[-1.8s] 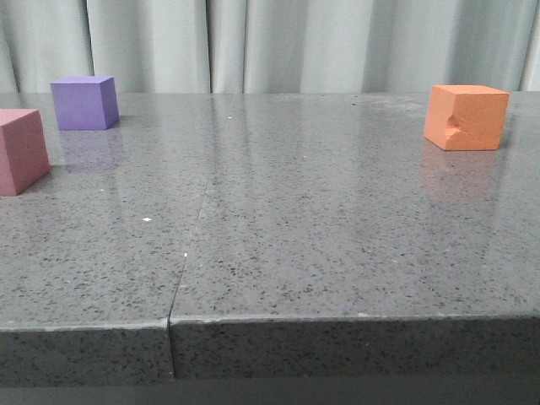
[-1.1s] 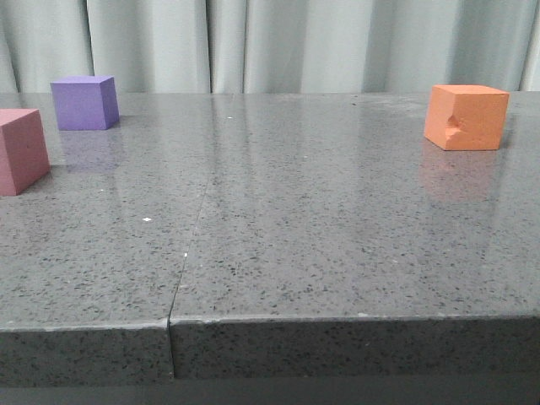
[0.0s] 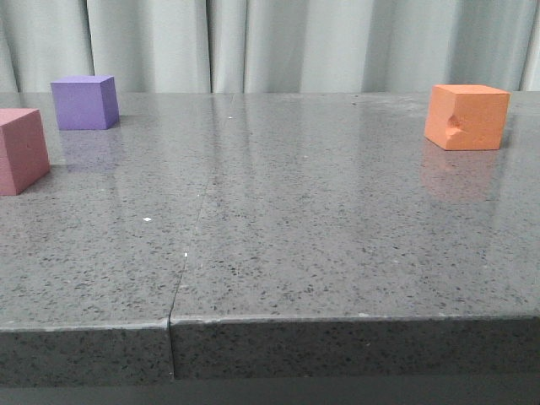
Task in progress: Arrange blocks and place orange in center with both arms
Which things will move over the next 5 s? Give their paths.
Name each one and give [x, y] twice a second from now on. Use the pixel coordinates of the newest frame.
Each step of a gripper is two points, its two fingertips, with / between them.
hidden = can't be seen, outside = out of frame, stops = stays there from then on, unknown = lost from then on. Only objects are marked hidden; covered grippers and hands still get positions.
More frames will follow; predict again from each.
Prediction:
orange block: [467, 117] [467, 117] [467, 117] [467, 117] [467, 117] [467, 117] [468, 117] [466, 110] [386, 71] [307, 111] [304, 117]
right gripper: outside outside outside outside [470, 30]/[533, 37] [441, 81]/[518, 90] [437, 118]/[508, 122] [440, 112]/[502, 108] [355, 71]/[417, 73] [276, 111]/[337, 119] [267, 110]/[336, 124]

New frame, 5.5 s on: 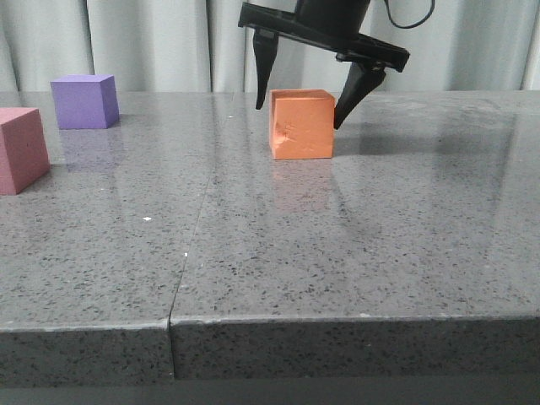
right gripper: [258, 109]/[336, 128] [267, 55]/[342, 76] [296, 12]/[365, 36] [375, 0]/[426, 23] outside outside outside outside outside outside outside

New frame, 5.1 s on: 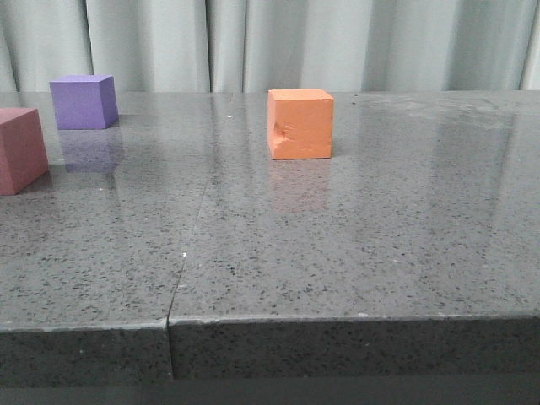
orange block: [301, 124] [301, 124] [301, 124] [301, 124] [301, 124] [302, 119] [261, 87] [184, 42] [114, 22] [48, 44] [48, 72]
left gripper: outside outside [290, 62]/[282, 56] [296, 93]/[287, 84] [304, 132]/[294, 119] [304, 130]/[293, 118] [266, 94]/[241, 83] [197, 51]/[153, 39] [131, 31]/[77, 20] [67, 53]/[5, 43] [68, 80]/[7, 74]

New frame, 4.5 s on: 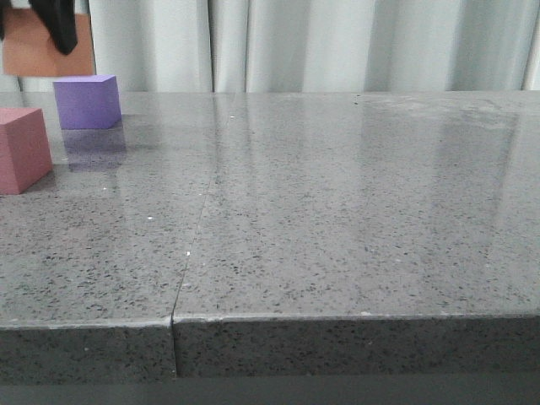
orange block: [48, 44] [48, 72] [48, 99] [48, 114] [48, 119] stops
left gripper: [67, 53]/[5, 43] [68, 80]/[7, 74] [69, 107]/[9, 105] [73, 122]/[9, 120] [76, 125]/[6, 121] [66, 78]/[2, 74] outside outside outside outside outside

